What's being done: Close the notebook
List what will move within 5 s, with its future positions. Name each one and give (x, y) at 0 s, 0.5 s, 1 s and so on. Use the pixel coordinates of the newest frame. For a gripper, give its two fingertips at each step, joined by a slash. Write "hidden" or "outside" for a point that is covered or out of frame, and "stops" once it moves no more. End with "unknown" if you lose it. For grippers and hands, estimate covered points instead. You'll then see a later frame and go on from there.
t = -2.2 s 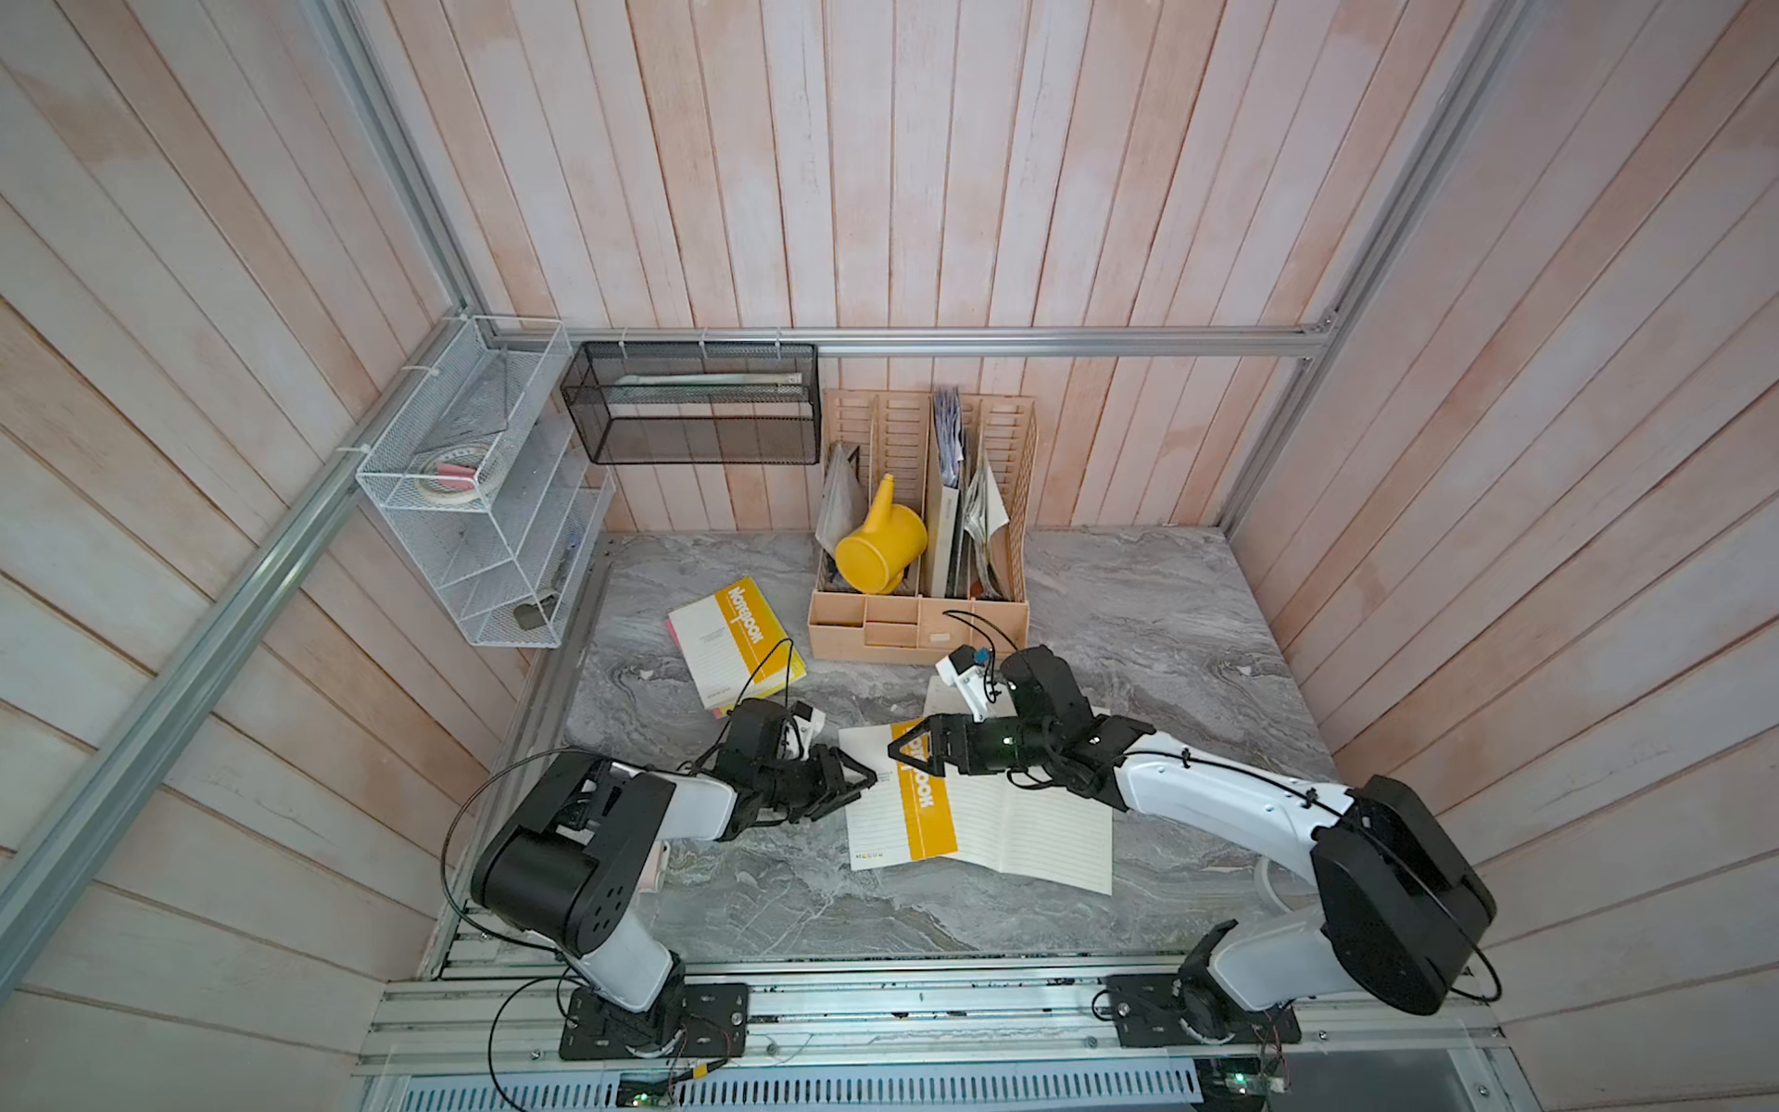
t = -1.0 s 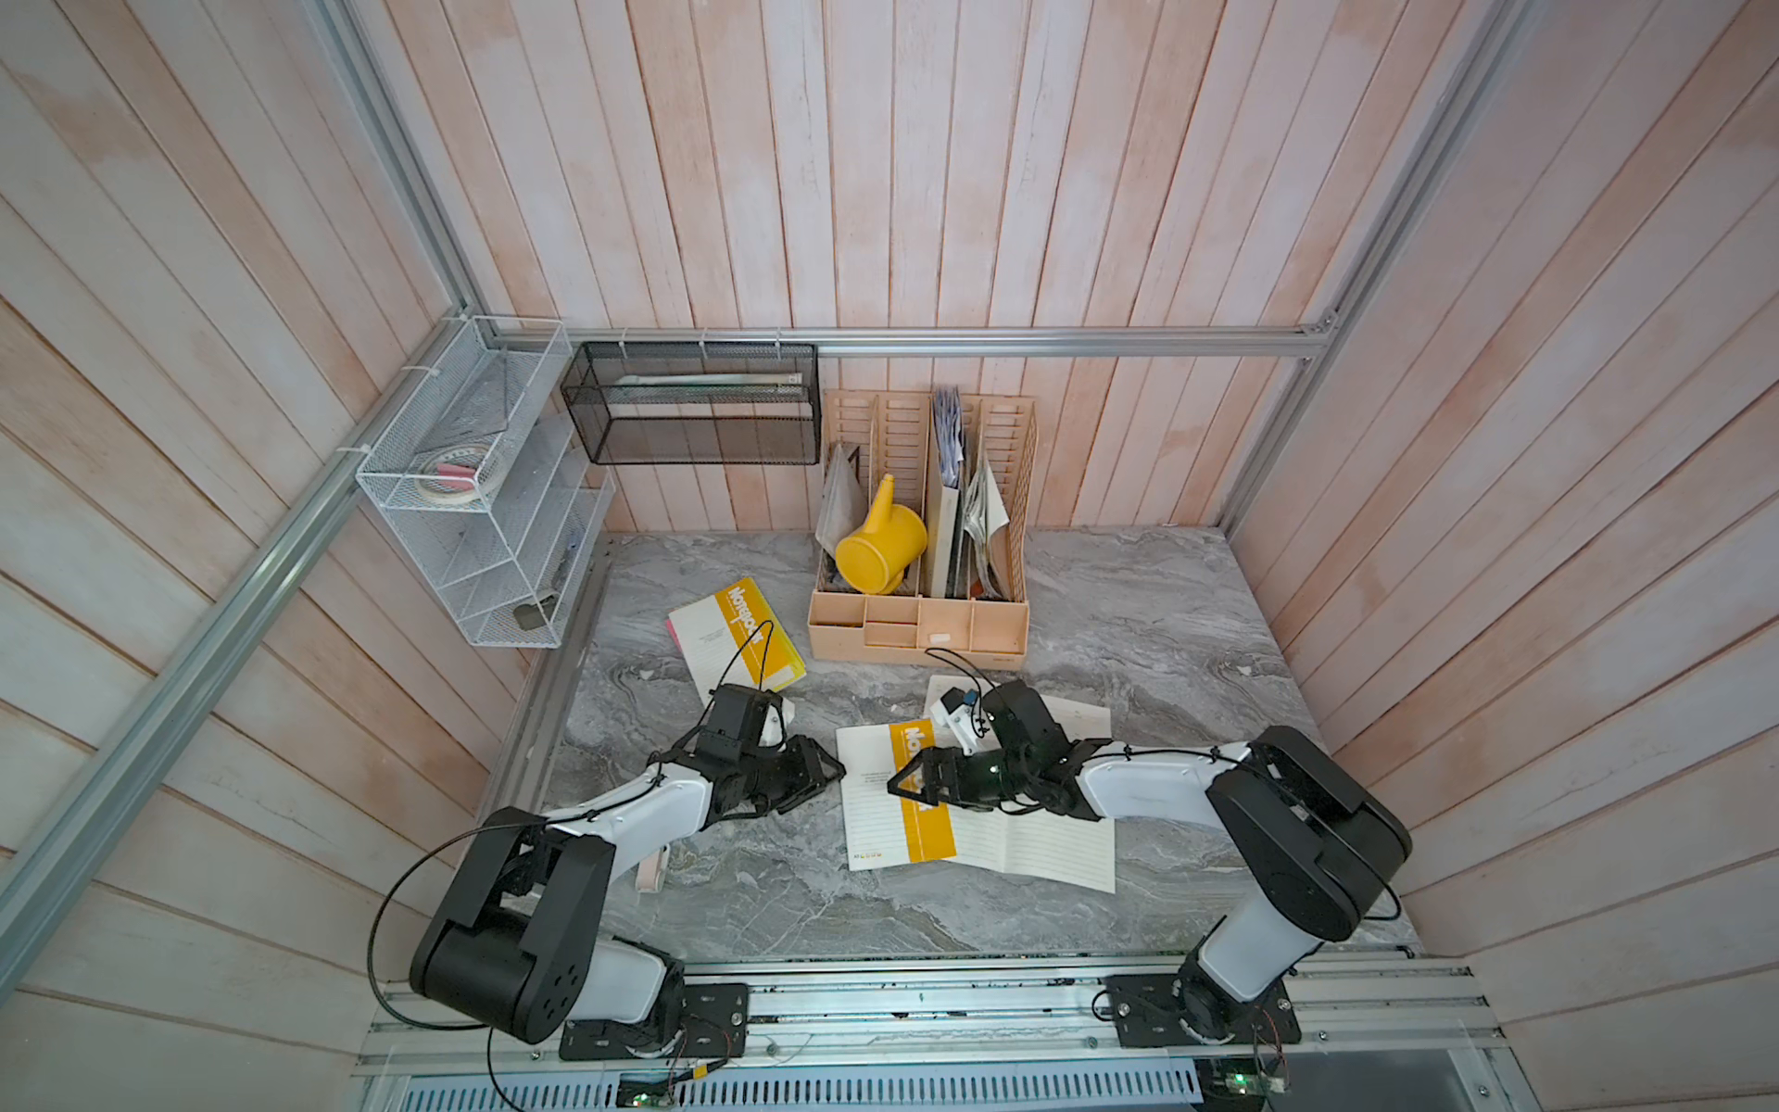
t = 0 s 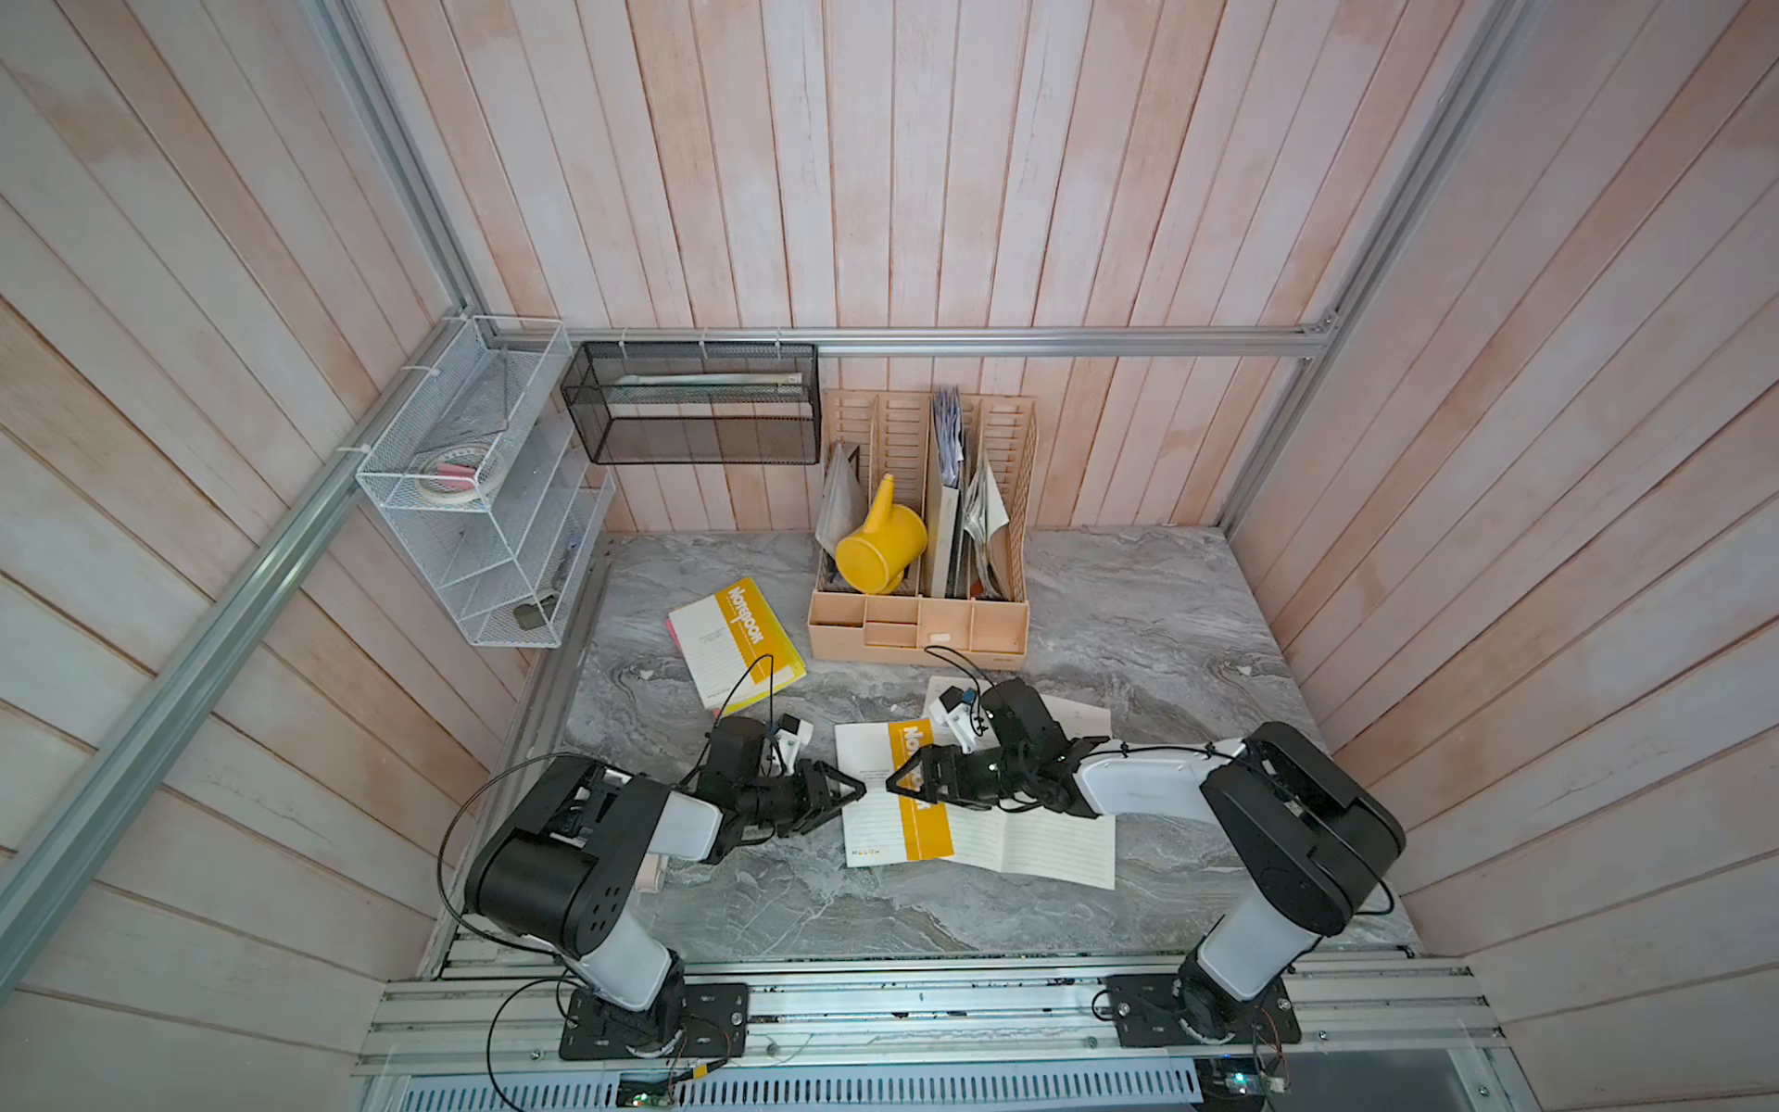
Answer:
white and yellow notebook: (895, 792) (892, 792) (891, 778) (869, 724) (805, 663) (756, 620) (744, 602) (741, 621) (737, 638) stops
robot's left gripper: (851, 802)/(864, 791) (853, 806)/(854, 805) (855, 785)/(856, 784) (835, 735)/(835, 735) (771, 674)/(771, 674) (728, 634)/(728, 633) (717, 609)/(717, 609) (714, 625)/(714, 624) (707, 640)/(707, 639) (707, 647)/(707, 647) (705, 656)/(705, 656)
robot's right gripper: (888, 786)/(927, 794) (888, 786)/(926, 794) (890, 787)/(930, 794) (900, 771)/(939, 776) (905, 774)/(945, 780) (910, 776)/(949, 783) (921, 781)/(960, 789) stops

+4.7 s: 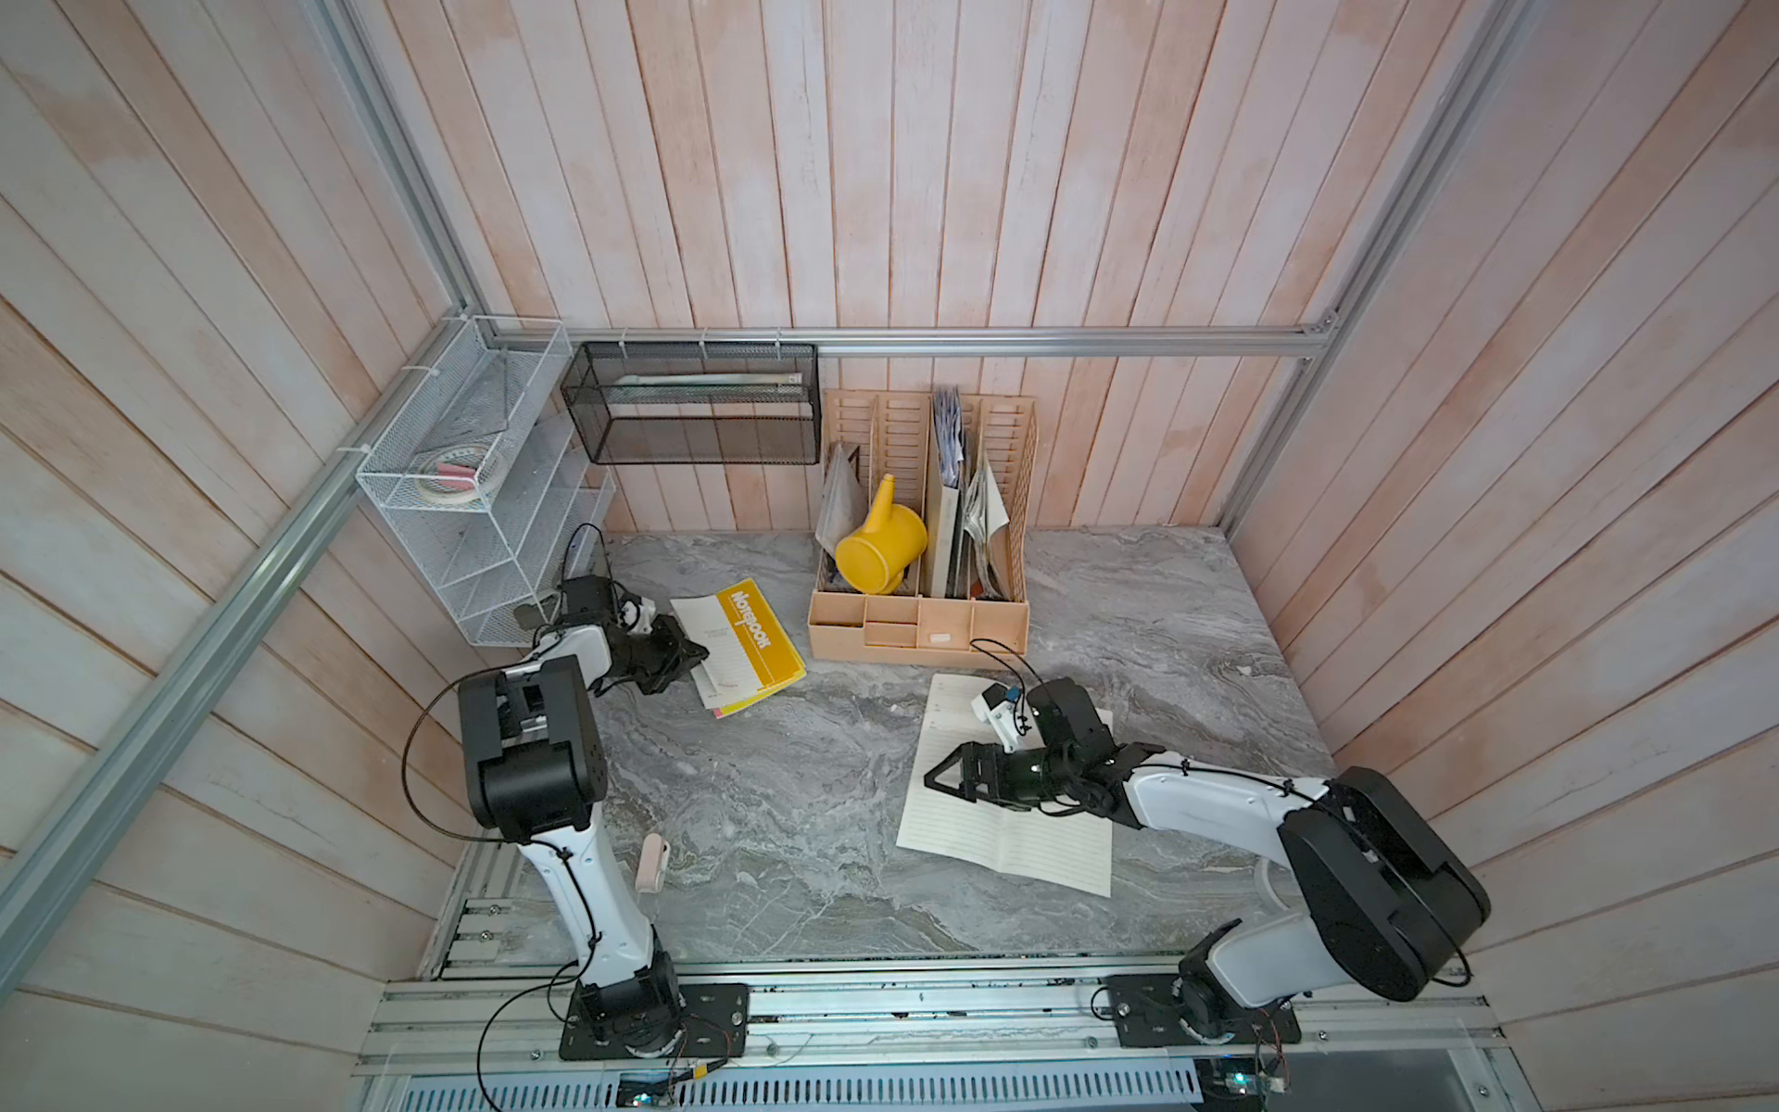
robot's left gripper: (706, 653)/(706, 652) (704, 659)/(705, 657) (700, 667)/(708, 657) (694, 669)/(705, 655) (684, 664)/(697, 650) (692, 666)/(705, 651) (831, 703)/(847, 693) (883, 820)/(901, 809) (882, 863)/(901, 851) (900, 857)/(919, 844) (914, 840)/(914, 840)
robot's right gripper: (926, 780)/(965, 790) (926, 779)/(965, 788) (926, 779)/(965, 788) (926, 780)/(965, 788) (926, 780)/(965, 789) (927, 779)/(966, 787) (1013, 734)/(1052, 753) (1049, 791)/(1093, 822) stops

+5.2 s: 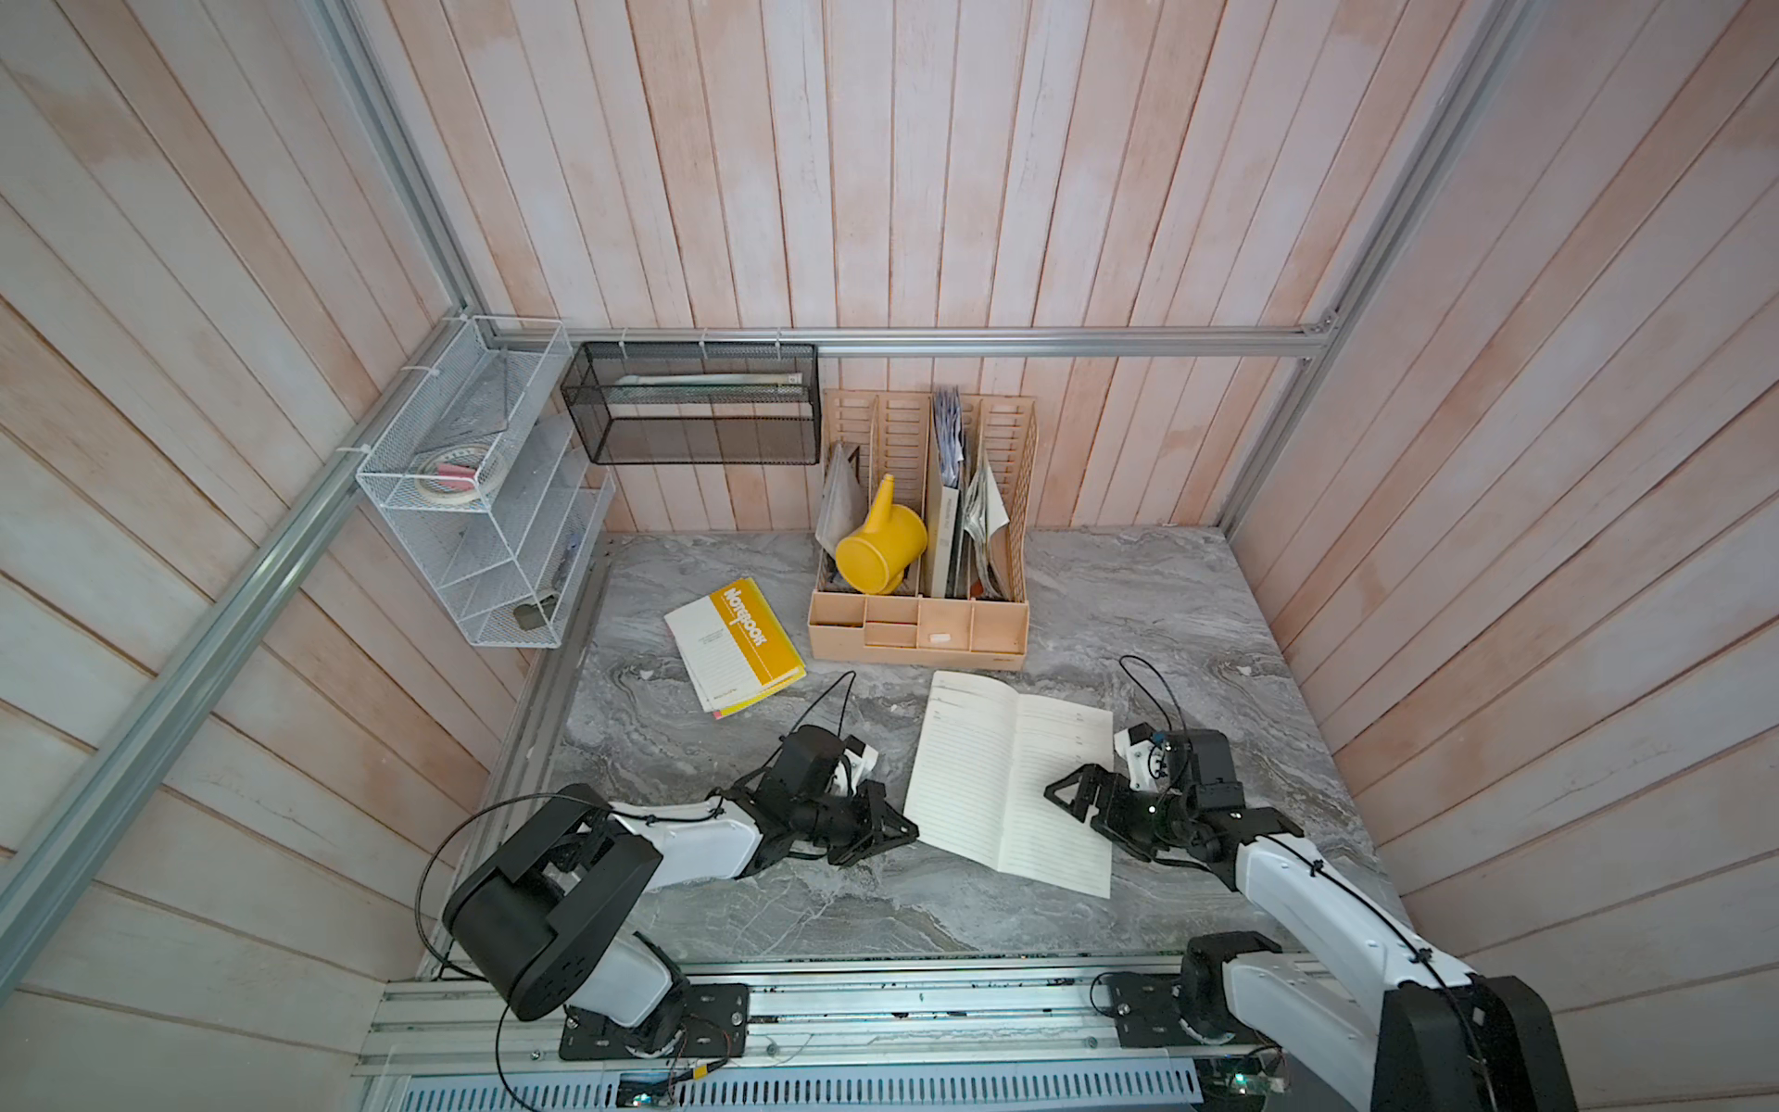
white and yellow notebook: (1009, 781) (965, 764) (899, 759) (875, 767) (858, 777) (855, 780) (828, 787) (828, 787) (830, 786) (834, 784) (851, 779)
robot's left gripper: (916, 834)/(916, 833) (916, 776)/(916, 776) (838, 780)/(838, 779) (794, 811)/(794, 811) (793, 810)/(793, 810) (807, 805)/(818, 797) (767, 770)/(783, 760) (704, 769)/(729, 749) (723, 785)/(741, 764) (747, 770)/(760, 752) (785, 768)/(793, 750)
robot's right gripper: (1048, 791)/(1092, 821) (1016, 762)/(1062, 785) (965, 748)/(1008, 764) (902, 755)/(941, 765) (881, 773)/(919, 783) stops

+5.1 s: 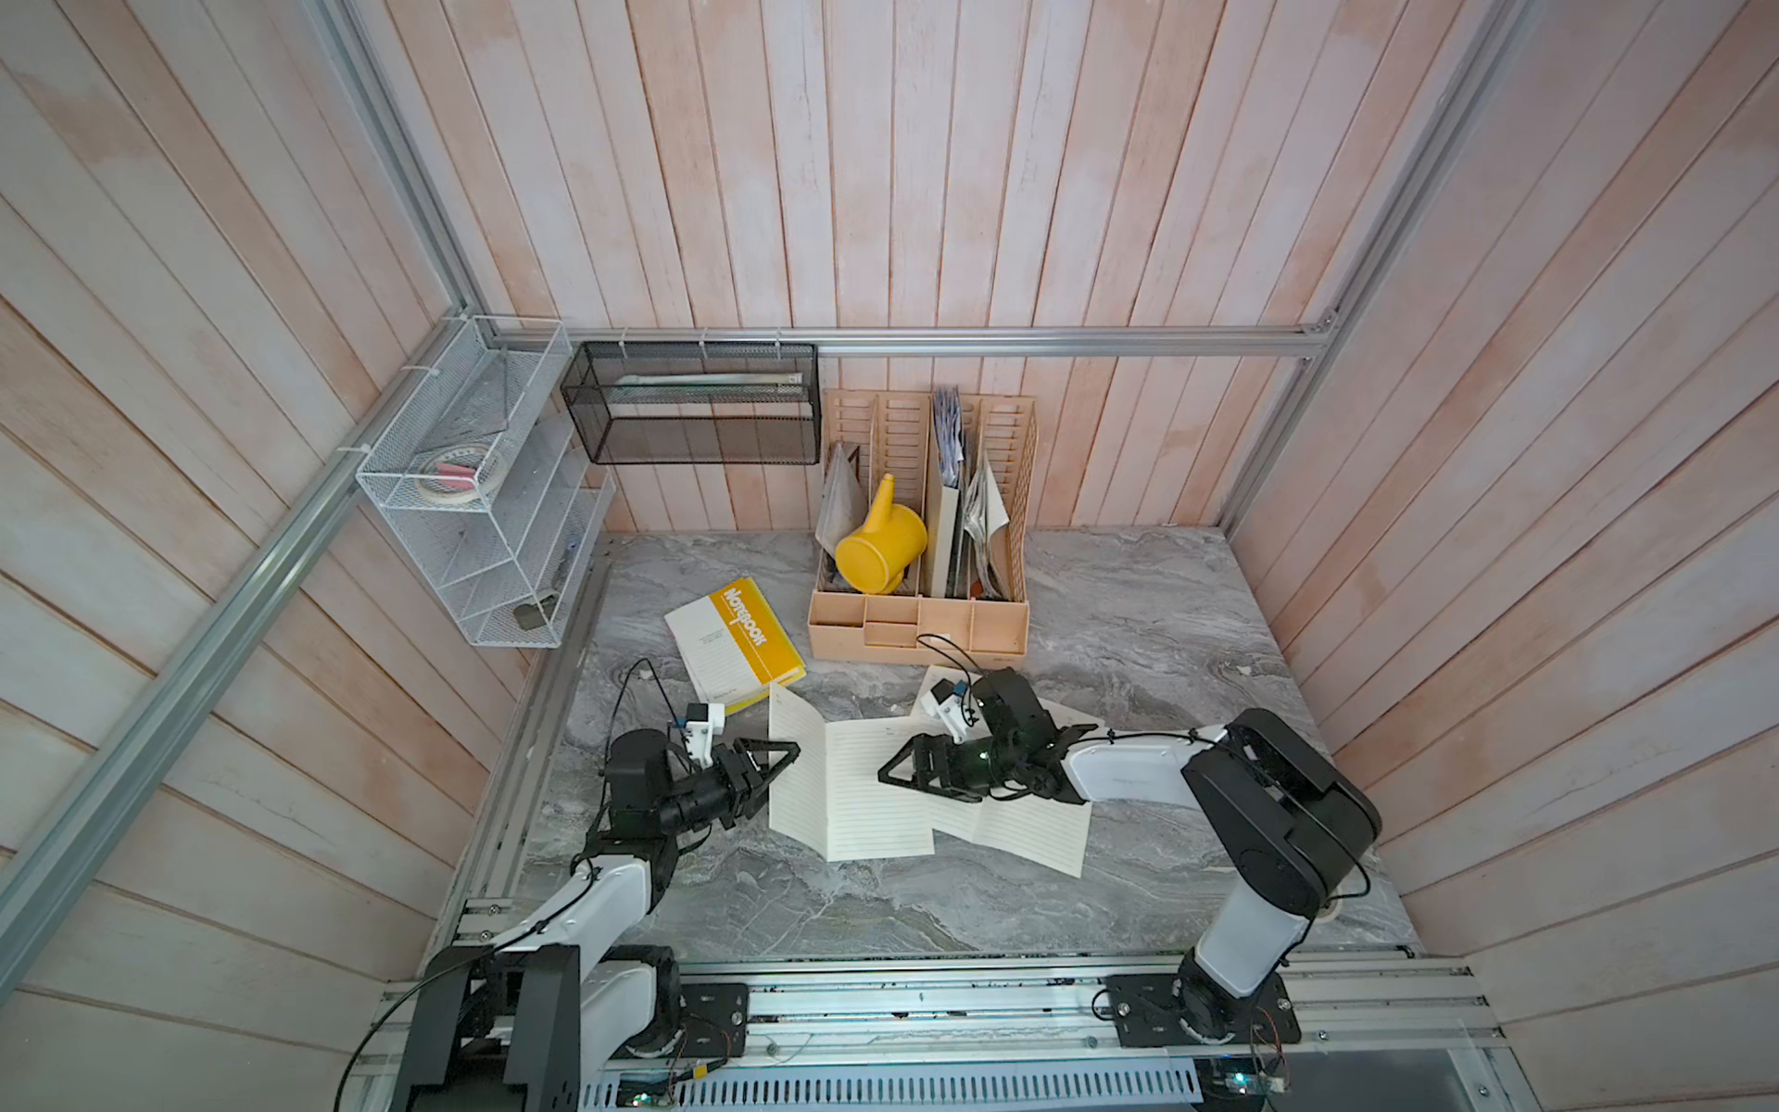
robot's left gripper: (790, 767)/(798, 749) (837, 762)/(845, 744) (865, 752)/(873, 734) (868, 775)/(875, 756) (864, 781)/(874, 763) (862, 779)/(874, 761) (820, 757)/(841, 740) (801, 785)/(822, 768) (814, 789)/(830, 774) (829, 784)/(843, 770) (836, 790)/(844, 781)
robot's right gripper: (879, 776)/(918, 786) (880, 777)/(918, 786) (883, 774)/(922, 783) (893, 746)/(934, 750) (879, 757)/(914, 767) (880, 773)/(915, 785) stops

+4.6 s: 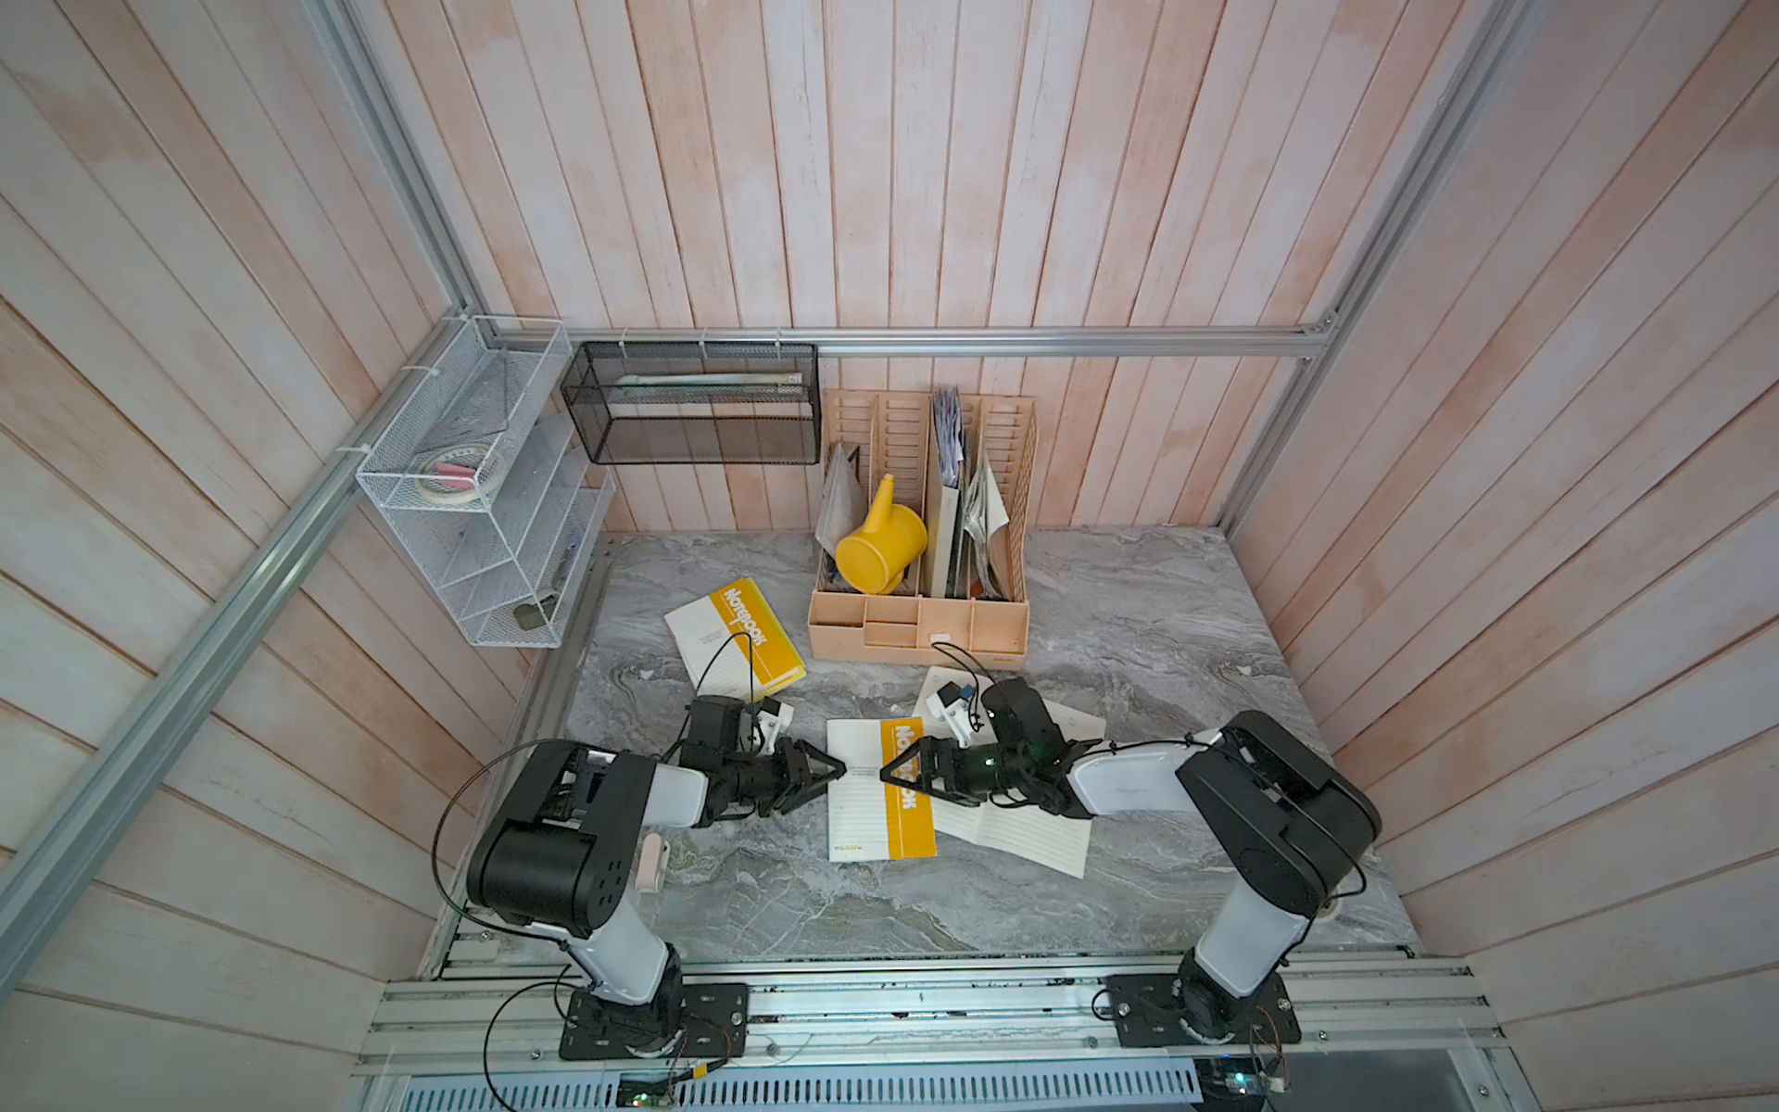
white and yellow notebook: (881, 787) (881, 790) (884, 787) (858, 739) (826, 678) (764, 645) (740, 622) (734, 616) (734, 621) (735, 635) (737, 642)
robot's left gripper: (831, 784)/(844, 770) (837, 790)/(843, 782) (842, 782)/(843, 782) (835, 755)/(835, 755) (790, 674)/(790, 674) (730, 639)/(731, 638) (710, 621)/(711, 620) (706, 613)/(706, 612) (703, 617)/(703, 617) (703, 633)/(703, 632) (702, 643)/(703, 643)
robot's right gripper: (881, 776)/(916, 787) (881, 776)/(915, 788) (882, 777)/(916, 789) (889, 762)/(927, 767) (910, 740)/(950, 742) (928, 754)/(969, 757) stops

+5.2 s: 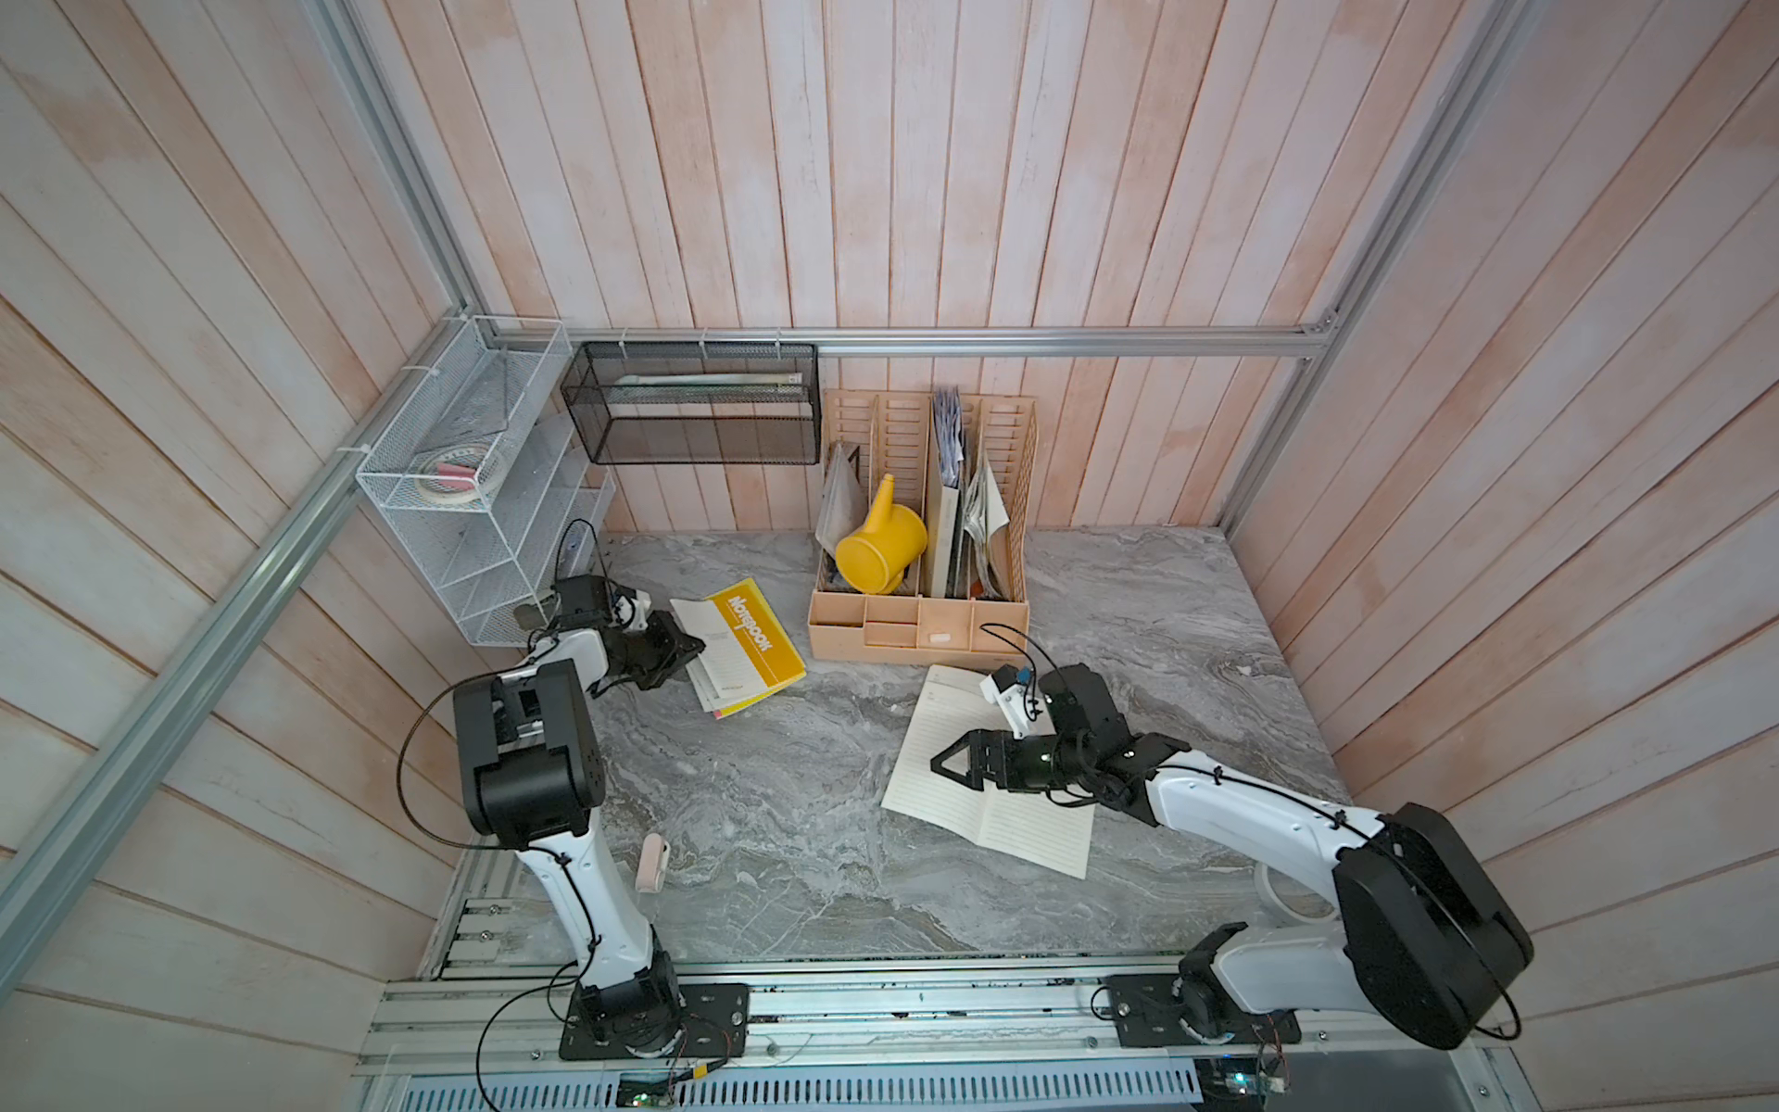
open notebook with cream pages: (998, 770) (998, 770) (998, 770) (998, 770) (998, 770) (998, 770) (998, 770) (998, 770) (998, 770) (979, 763) (959, 755)
robot's left gripper: (702, 646)/(703, 645) (701, 654)/(702, 652) (694, 658)/(701, 650) (686, 652)/(695, 641) (669, 632)/(679, 620) (773, 651)/(787, 640) (849, 800)/(867, 789) (863, 830)/(883, 816) (882, 812)/(901, 797) (897, 792)/(897, 792) (899, 765)/(899, 765)
robot's right gripper: (933, 764)/(974, 769) (933, 765)/(974, 770) (932, 764)/(972, 769) (931, 765)/(971, 770) (931, 765)/(971, 771) (997, 742)/(1036, 759) (1042, 785)/(1086, 814) (1042, 787)/(1086, 815) (1041, 787)/(1085, 815) (1041, 788)/(1085, 815) (1049, 743)/(1097, 767)

